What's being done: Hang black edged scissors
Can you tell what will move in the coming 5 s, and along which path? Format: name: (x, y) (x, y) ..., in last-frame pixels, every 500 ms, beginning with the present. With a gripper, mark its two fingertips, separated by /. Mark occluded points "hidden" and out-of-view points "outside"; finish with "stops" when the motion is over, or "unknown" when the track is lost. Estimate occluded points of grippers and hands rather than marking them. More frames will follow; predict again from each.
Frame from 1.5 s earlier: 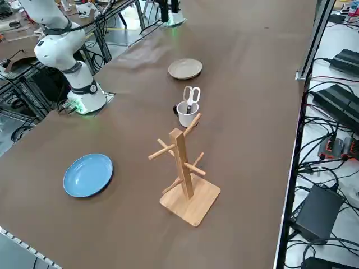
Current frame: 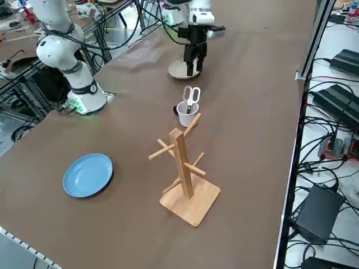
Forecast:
white-handled scissors: (190, 101) (190, 101) (190, 101) (190, 101) (190, 101) (192, 100) (195, 98) (196, 91) (197, 78) (200, 71) (203, 70)
gripper: (189, 75)/(199, 70) (191, 87)/(201, 84) (191, 89)/(199, 87) (186, 91)/(194, 89) (186, 93)/(192, 91) (187, 93)/(190, 93) (190, 91)/(192, 91) (193, 85)/(195, 85) (193, 70)/(195, 69) (192, 50)/(195, 49) (193, 53)/(195, 51)

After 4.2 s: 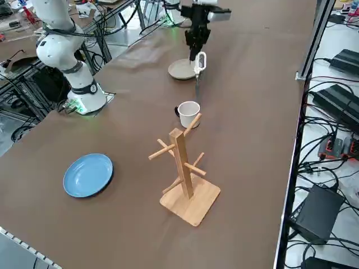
white-handled scissors: (198, 71) (202, 70) (205, 69) (215, 84) (219, 97) (219, 108) (211, 112) (204, 117) (199, 122) (195, 127) (191, 132)
gripper: (193, 59)/(195, 58) (190, 50)/(192, 49) (197, 58)/(200, 56) (207, 71)/(210, 68) (210, 91)/(214, 88) (208, 99)/(211, 96) (199, 105)/(202, 102) (194, 108)/(197, 104) (192, 111)/(195, 108) (186, 119)/(189, 116) (182, 122)/(185, 120)

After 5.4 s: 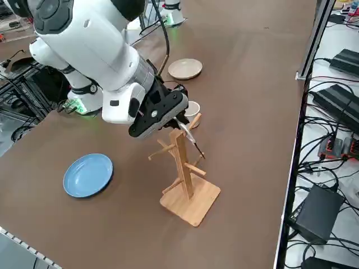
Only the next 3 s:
white-handled scissors: (188, 134) (187, 141) (186, 147) stops
gripper: (180, 126)/(183, 123) (175, 131)/(180, 128) (166, 136)/(188, 119) (168, 114)/(193, 92) (175, 64)/(197, 45) (169, 42)/(186, 28) (167, 32)/(180, 19)

